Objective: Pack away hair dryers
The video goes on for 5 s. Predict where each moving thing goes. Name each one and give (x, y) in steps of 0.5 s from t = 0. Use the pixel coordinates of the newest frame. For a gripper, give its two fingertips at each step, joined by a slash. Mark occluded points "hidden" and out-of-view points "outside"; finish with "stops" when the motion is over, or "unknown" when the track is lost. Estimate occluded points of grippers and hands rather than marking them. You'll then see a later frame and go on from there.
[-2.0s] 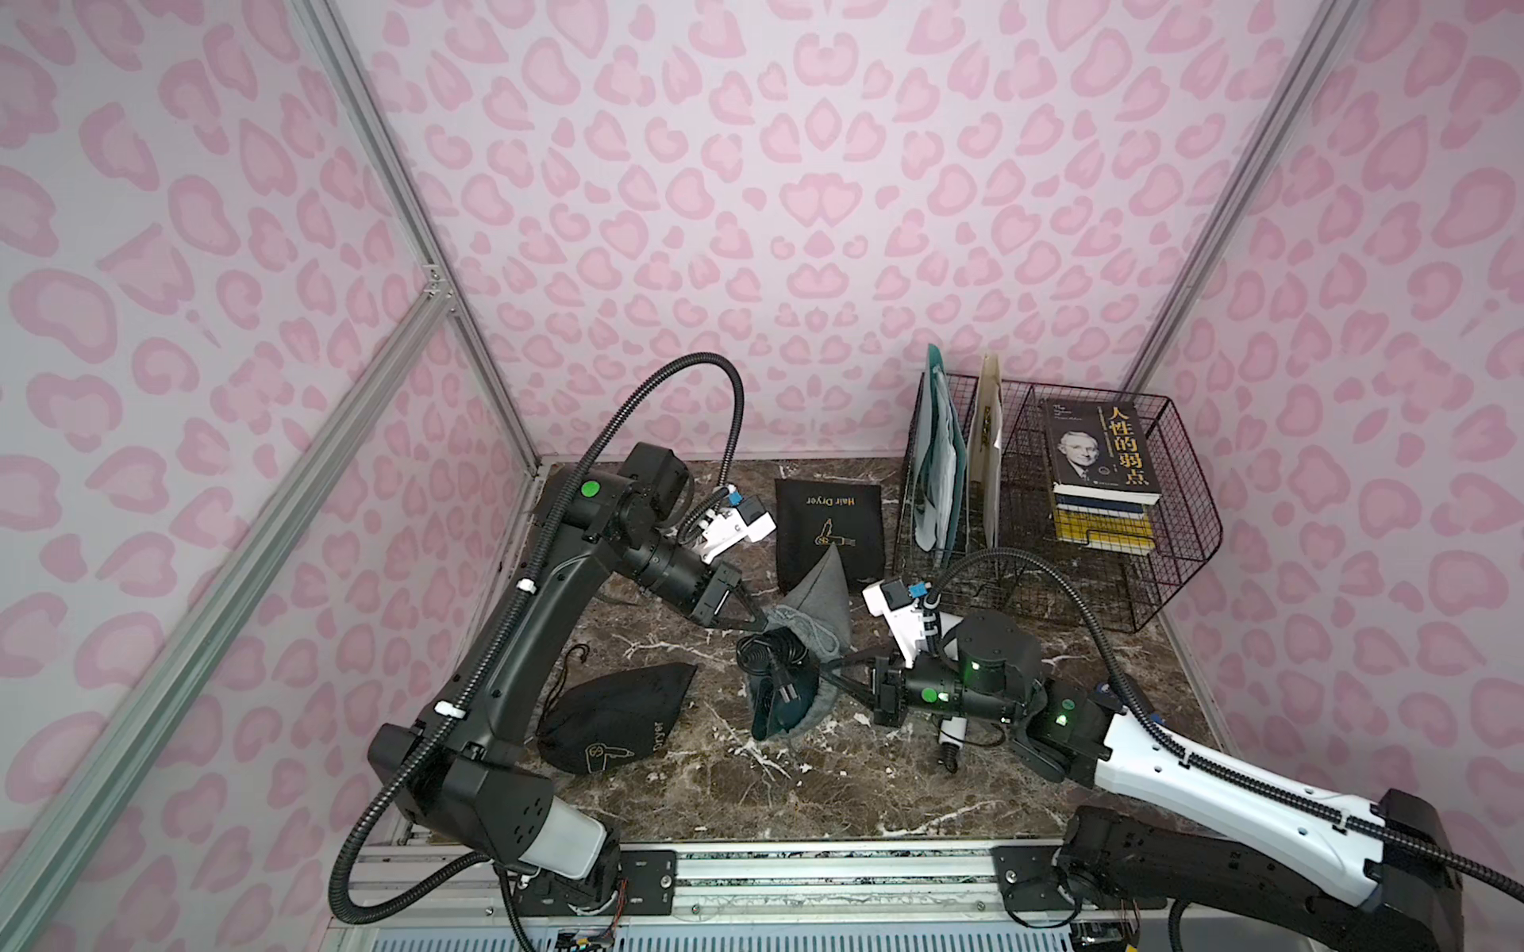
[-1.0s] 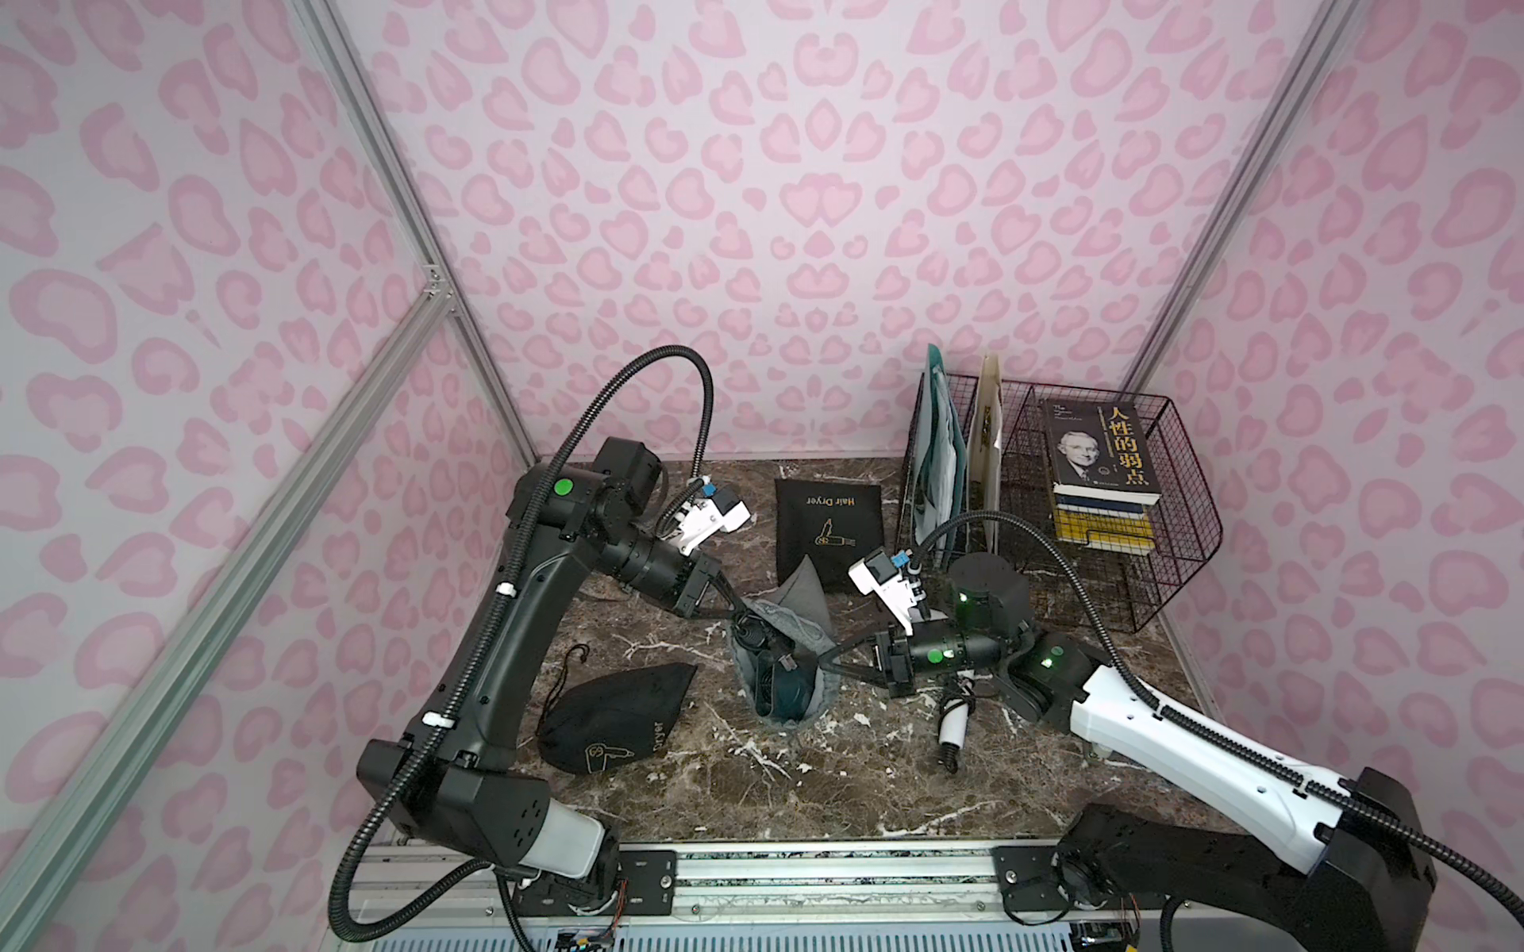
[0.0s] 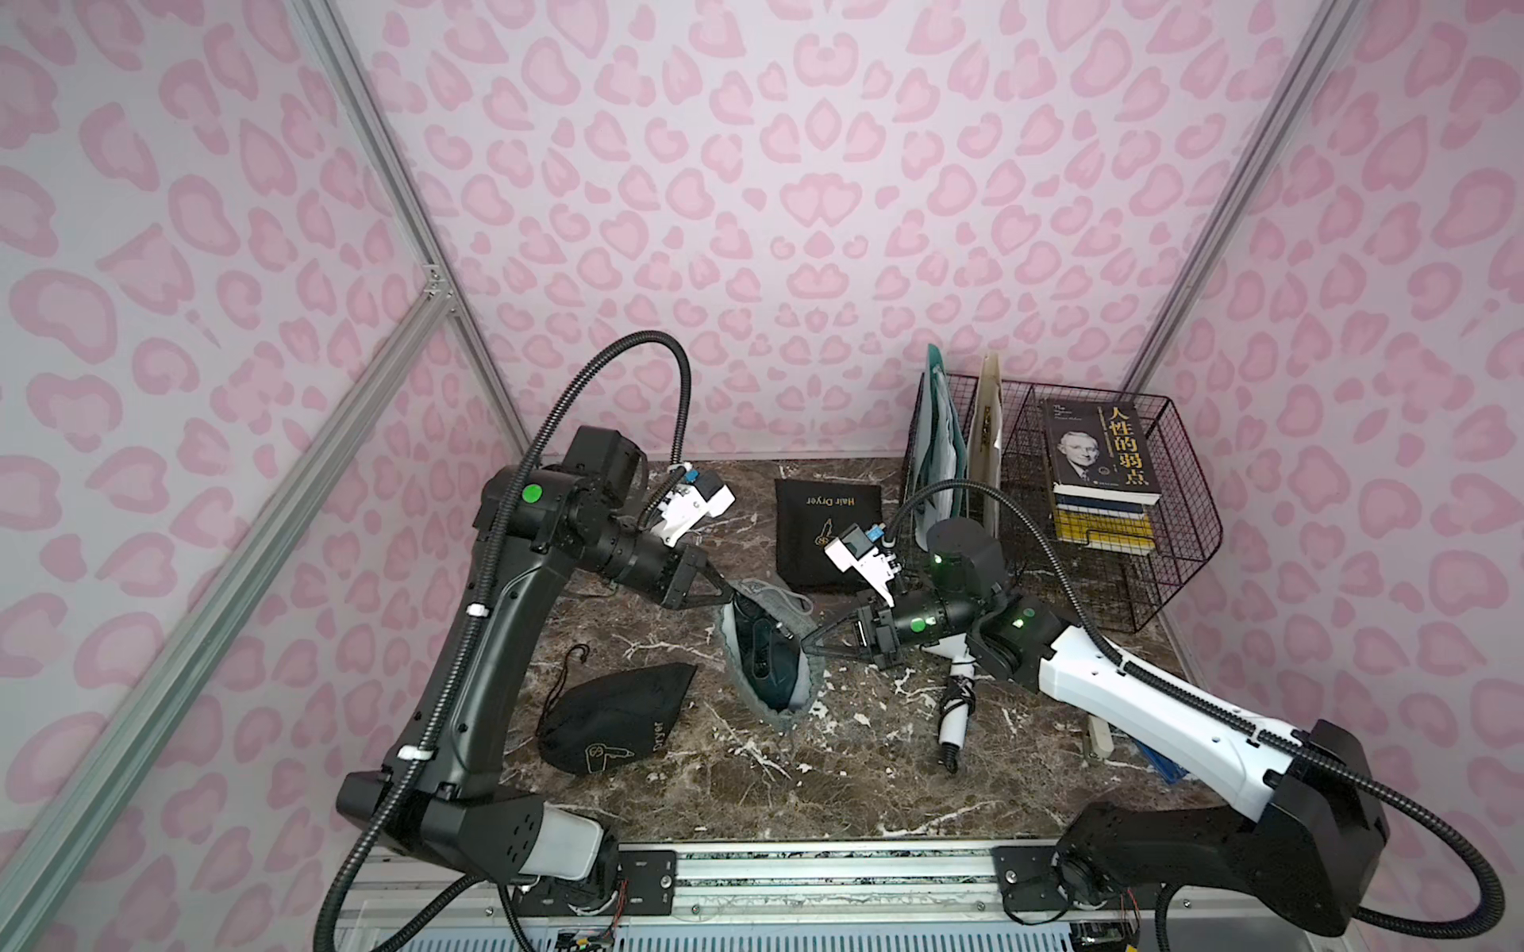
grey drawstring pouch: (769, 650) (750, 669) (757, 652) (759, 654) (759, 654) (757, 651) (752, 656) (737, 684) (731, 690) (727, 686) (722, 682)
dark green hair dryer: (767, 654) (767, 659) (757, 647) (762, 647) (765, 646) (766, 644) (762, 648) (738, 675) (727, 675) stops
robot's left gripper: (729, 596)/(731, 597) (731, 610)/(733, 611) (738, 600)/(740, 601) (741, 602)/(743, 602) (743, 600)/(745, 601) (743, 601)/(745, 601) (732, 619)/(734, 620) (707, 656)/(709, 657) (688, 638)/(704, 641) (666, 612)/(700, 614) (676, 607)/(701, 603)
robot's right gripper: (803, 646)/(803, 646) (799, 658)/(801, 655) (813, 681)/(824, 671) (790, 713)/(808, 706) (782, 695)/(804, 694) (789, 700)/(790, 700) (790, 656)/(791, 656) (762, 685)/(762, 685) (749, 679)/(749, 678) stops

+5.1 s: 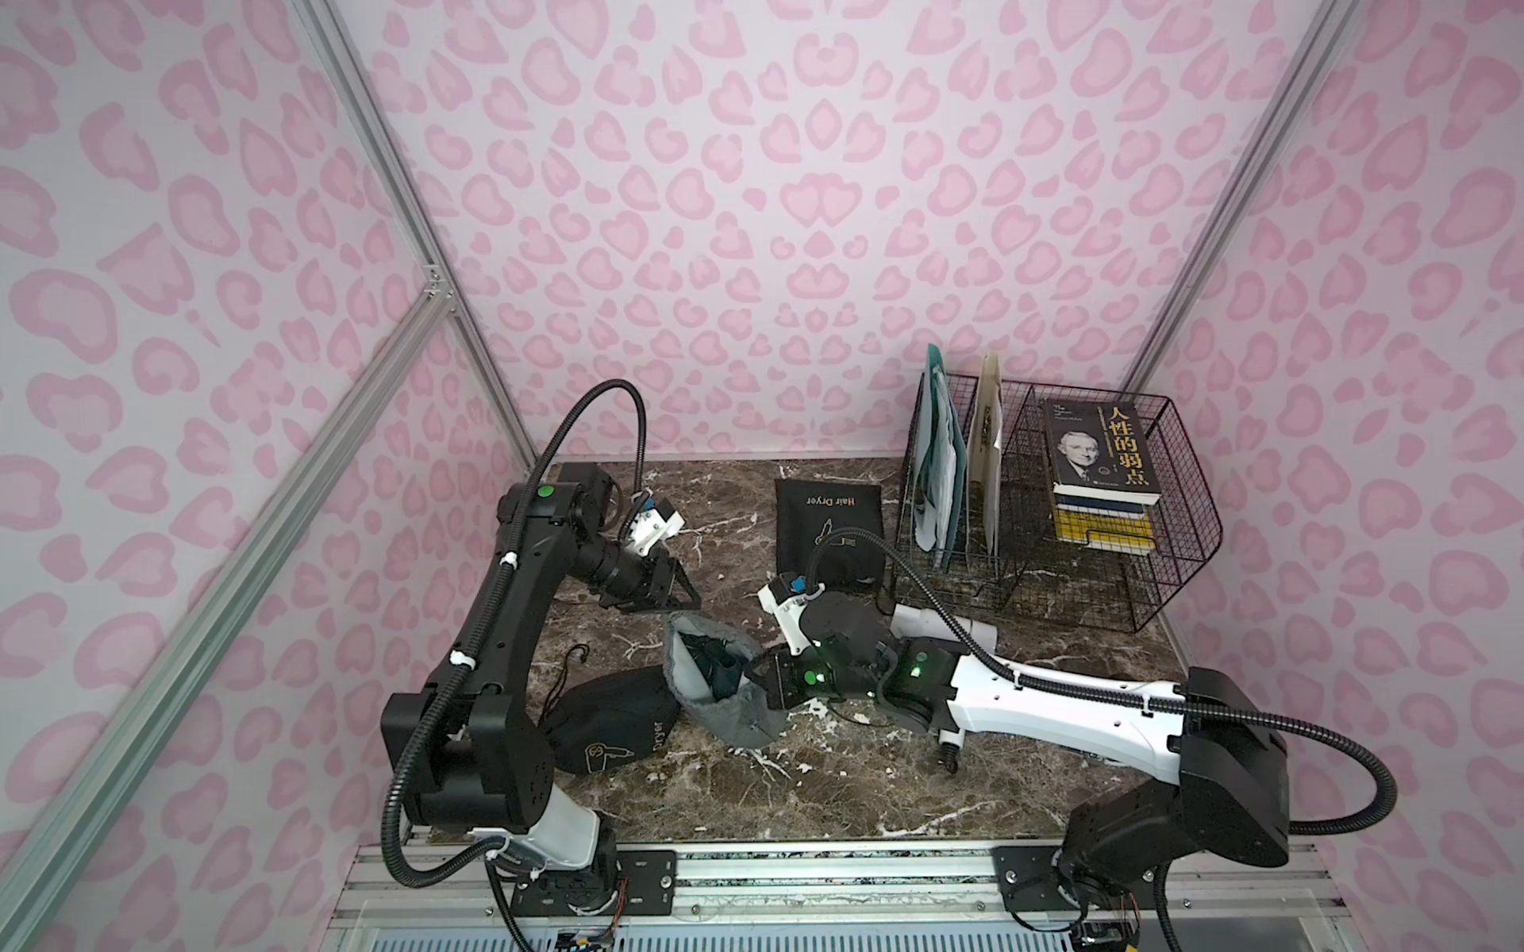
grey drawstring pouch: (721, 681) (721, 680) (722, 676) (723, 676) (720, 676) (715, 675) (715, 674) (727, 675) (743, 665) (756, 645) (817, 628)
robot's left gripper: (679, 608)/(699, 605) (688, 600)/(690, 599) (693, 573)/(694, 573) (700, 569)/(701, 569) (702, 568)/(703, 568) (702, 569)/(704, 568) (701, 566)/(703, 566) (698, 541)/(699, 541) (693, 525)/(695, 526) (675, 523)/(678, 524) (671, 519)/(673, 519)
robot's right gripper: (746, 670)/(746, 670) (747, 668)/(748, 668) (740, 672)/(757, 665) (743, 705)/(768, 687) (733, 723)/(759, 699) (722, 731)/(742, 708) (726, 731)/(727, 730) (768, 709)/(769, 708) (815, 672)/(816, 671) (871, 632)/(871, 632) (956, 585)/(957, 585)

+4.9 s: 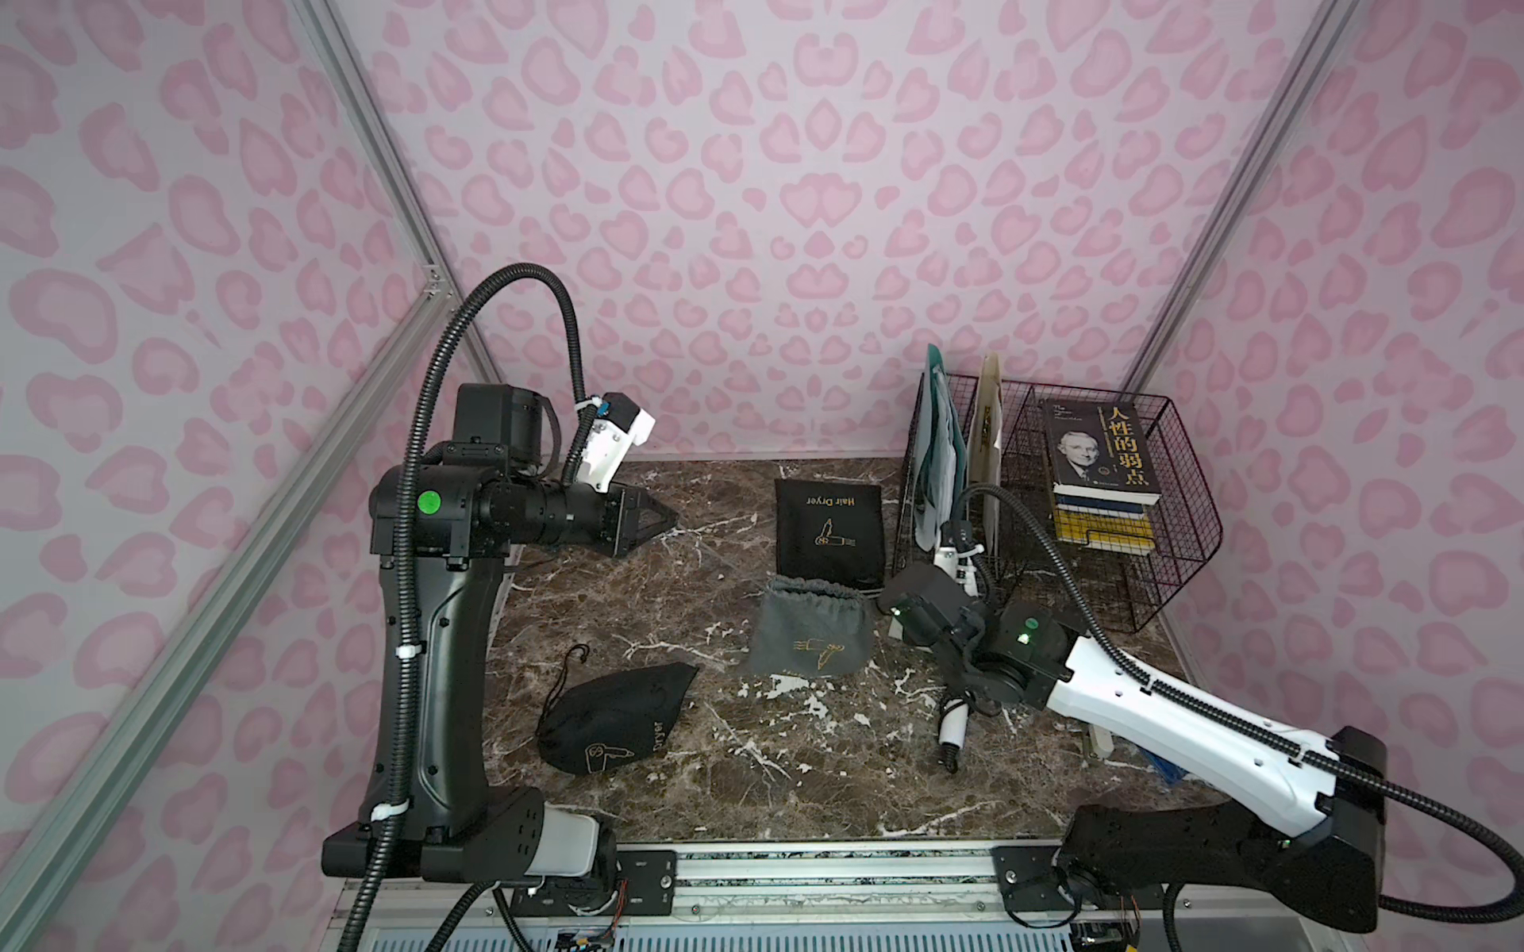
grey drawstring pouch: (807, 628) (842, 626) (864, 631) (845, 628) (853, 626) (829, 621) (777, 620) (750, 620) (737, 634) (726, 650) (726, 650)
robot's left gripper: (672, 517)/(674, 518) (669, 531)/(671, 531) (660, 546)/(662, 546) (650, 543)/(651, 543) (642, 541)/(644, 541) (632, 509)/(634, 510) (622, 462)/(624, 462) (624, 526)/(626, 526) (624, 559)/(632, 560) (626, 559)/(656, 569) (631, 548)/(670, 563)
robot's right gripper: (936, 593)/(937, 593) (1025, 575)/(1026, 575) (1074, 577)/(1075, 577) (1079, 580)/(1080, 580) (1082, 573)/(1083, 573) (1040, 548)/(1041, 548) (905, 539)/(906, 539) (829, 588)/(829, 587) (796, 594)/(798, 593) (759, 609)/(771, 604) (780, 600)/(809, 589)

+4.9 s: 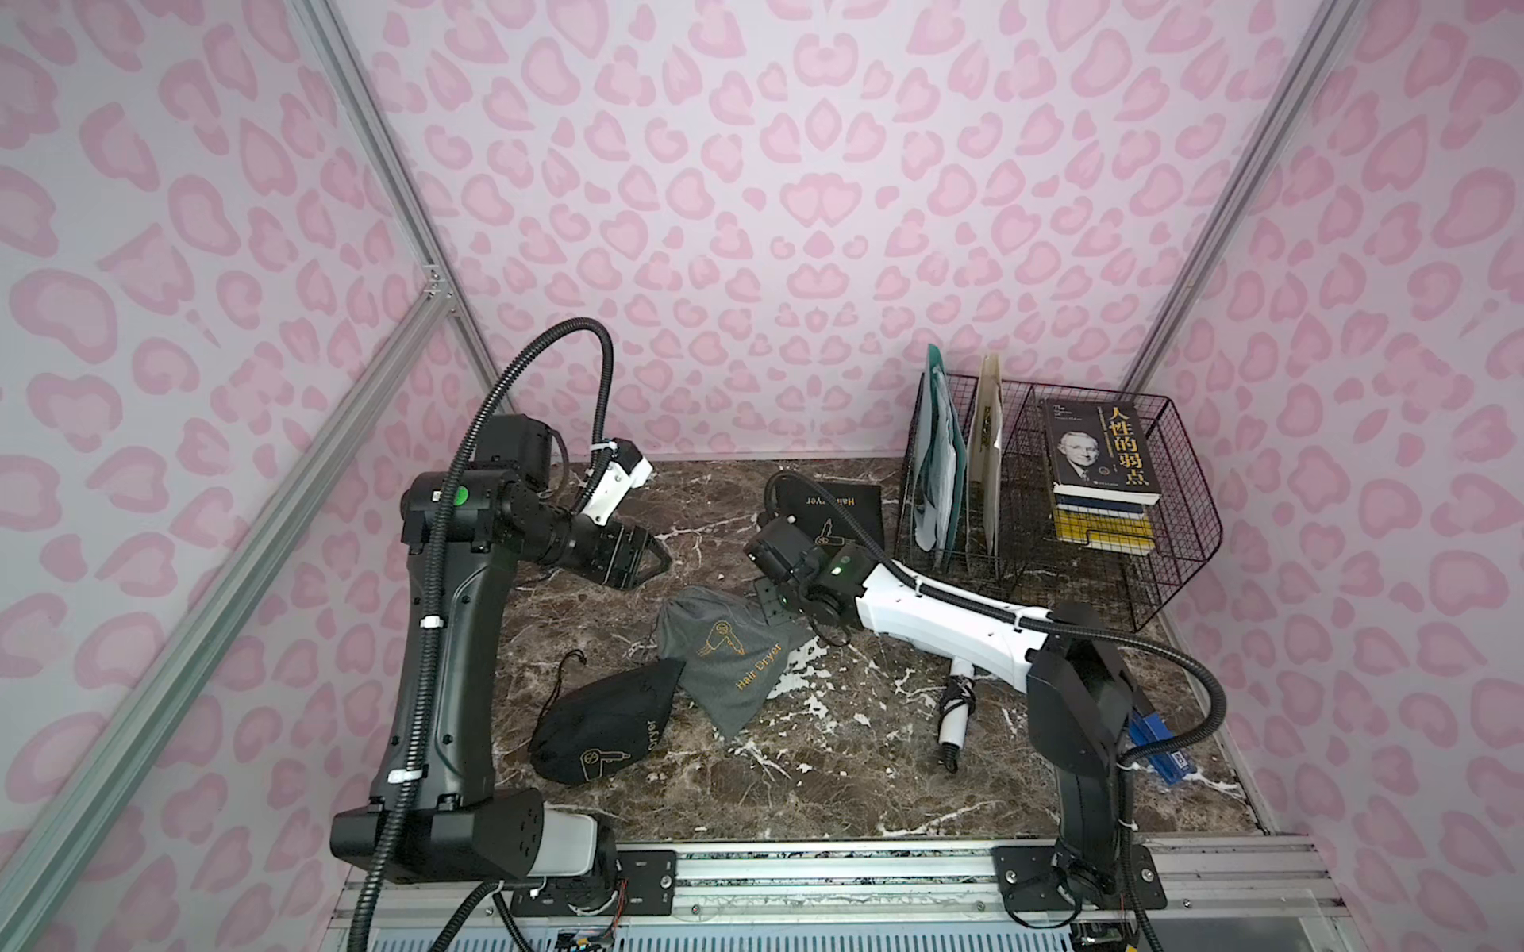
white hair dryer: (948, 669) (948, 669) (948, 669) (948, 669) (948, 669) (948, 669) (948, 669) (946, 667) (922, 663) (861, 650) (784, 630)
robot's left gripper: (629, 549)/(668, 564) (641, 548)/(677, 560) (647, 564)/(682, 575) (652, 556)/(686, 566) (664, 560)/(697, 572) (671, 572)/(702, 583) (670, 574)/(702, 585) (667, 581)/(699, 594) (667, 570)/(699, 583) (660, 526)/(700, 547) (676, 530)/(714, 561)
robot's right gripper: (764, 596)/(792, 585) (816, 663)/(834, 656) (776, 639)/(796, 632) (793, 596)/(819, 590) (894, 652)/(934, 655) (928, 689)/(984, 707) (929, 695)/(980, 711) (939, 708)/(970, 716) (937, 712)/(962, 718) (876, 680)/(901, 676) (790, 644)/(815, 629)

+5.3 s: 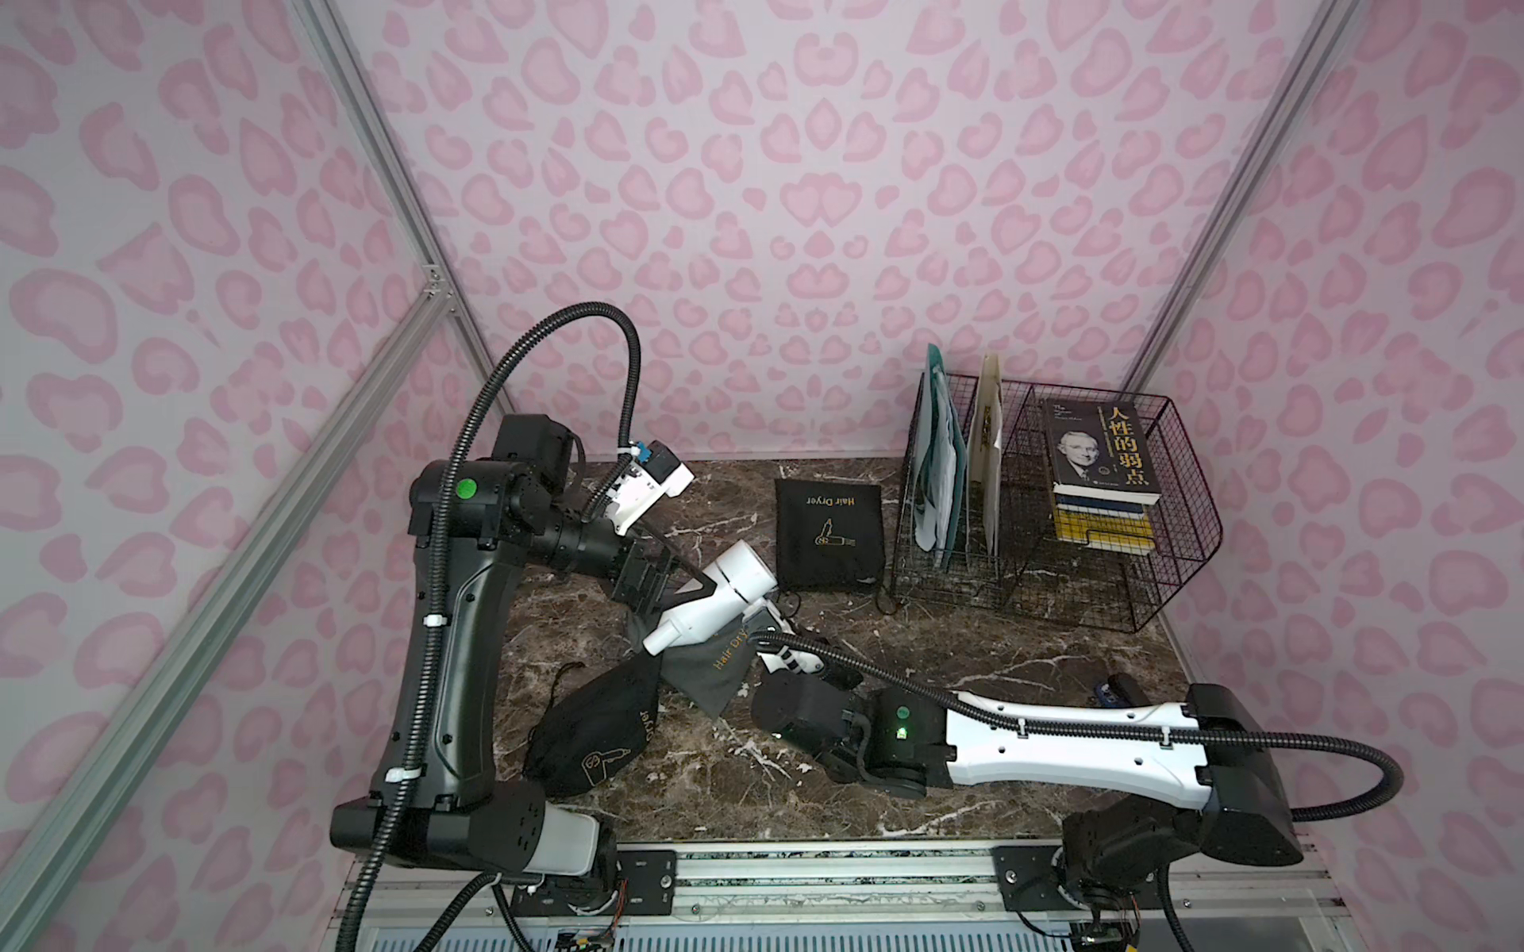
robot's left gripper: (677, 553)/(712, 587) (702, 558)/(725, 601) (709, 577)/(729, 620) (719, 589)/(731, 624) (719, 592)/(732, 628) (717, 573)/(733, 609) (720, 563)/(735, 598) (731, 568)/(743, 604) (735, 570)/(745, 607) (733, 578)/(745, 611) (725, 594)/(743, 622)
robot's right gripper: (774, 649)/(799, 630) (772, 647)/(797, 627) (772, 640)/(797, 621) (772, 641)/(797, 621) (772, 639)/(797, 621) (748, 661)/(799, 617) (797, 667)/(832, 622) (828, 663)/(844, 625) (826, 664)/(830, 642) (817, 676)/(817, 663) (802, 694)/(801, 684)

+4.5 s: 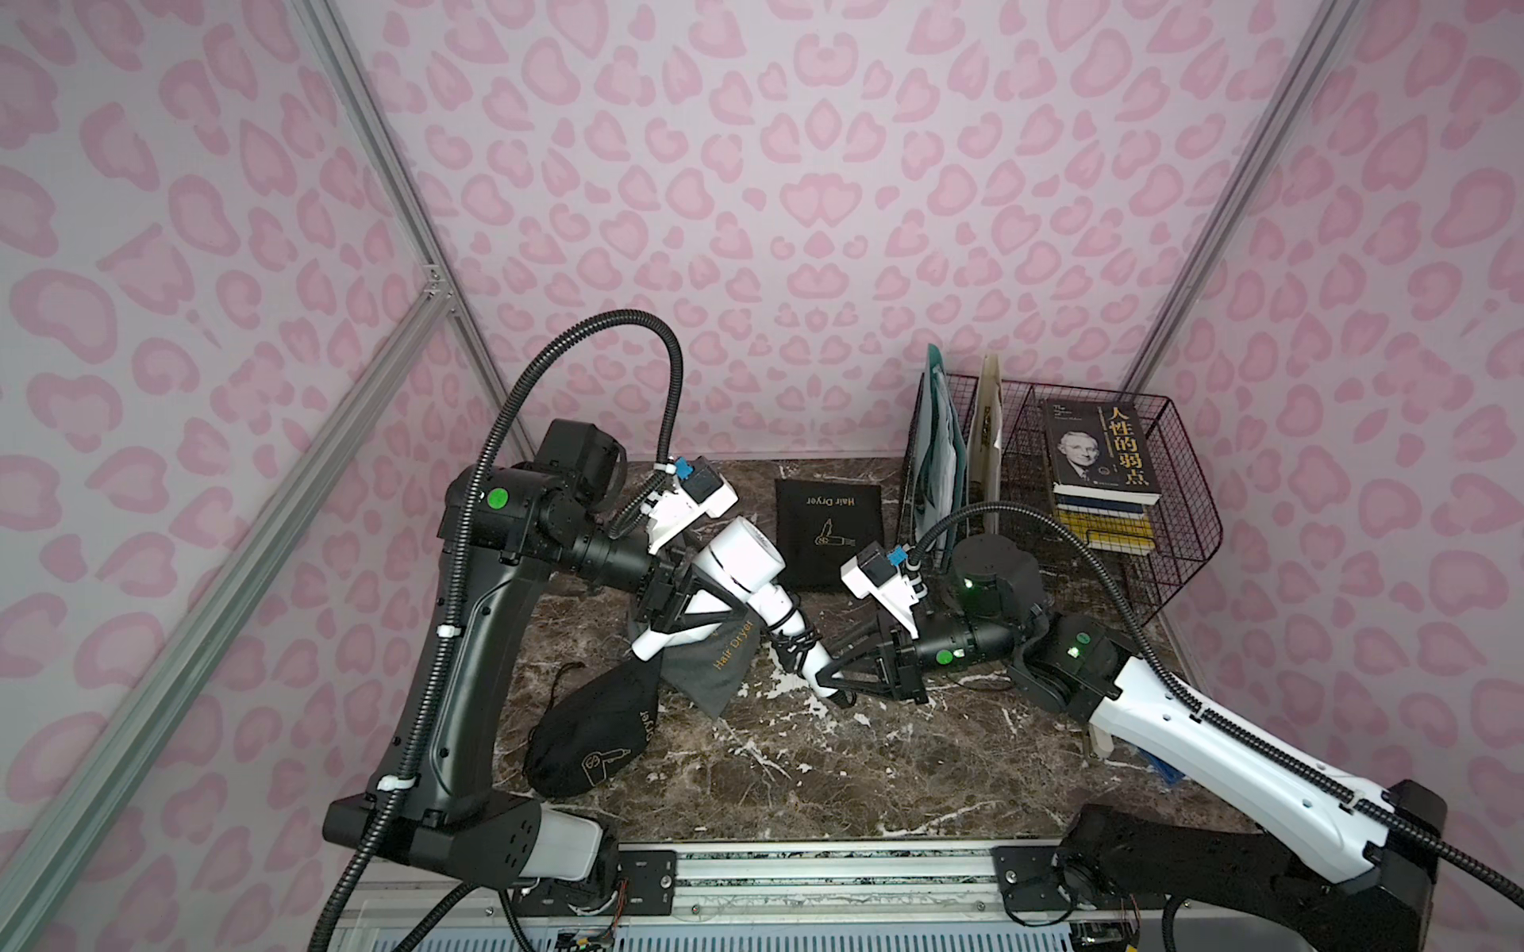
white hair dryer: (736, 600) (732, 601) (733, 596) (734, 587) (736, 575) (740, 569) (741, 566) (742, 566) (741, 565) (750, 566) (845, 550)
robot's left gripper: (733, 578)/(745, 611) (725, 594)/(743, 622) (735, 575)/(754, 599) (740, 565)/(761, 584) (740, 549)/(762, 565) (739, 547)/(762, 561) (744, 544)/(765, 558) (746, 544)/(765, 559) (748, 542)/(766, 556) (740, 541)/(769, 562) (719, 514)/(760, 544)
robot's right gripper: (817, 675)/(817, 663) (802, 694)/(801, 684) (779, 672)/(781, 663) (740, 649)/(745, 641) (756, 636)/(765, 617) (757, 618)/(765, 602) (746, 620)/(752, 605) (741, 625)/(744, 610) (738, 615)/(739, 610) (750, 618)/(750, 612) (830, 589)/(834, 587)

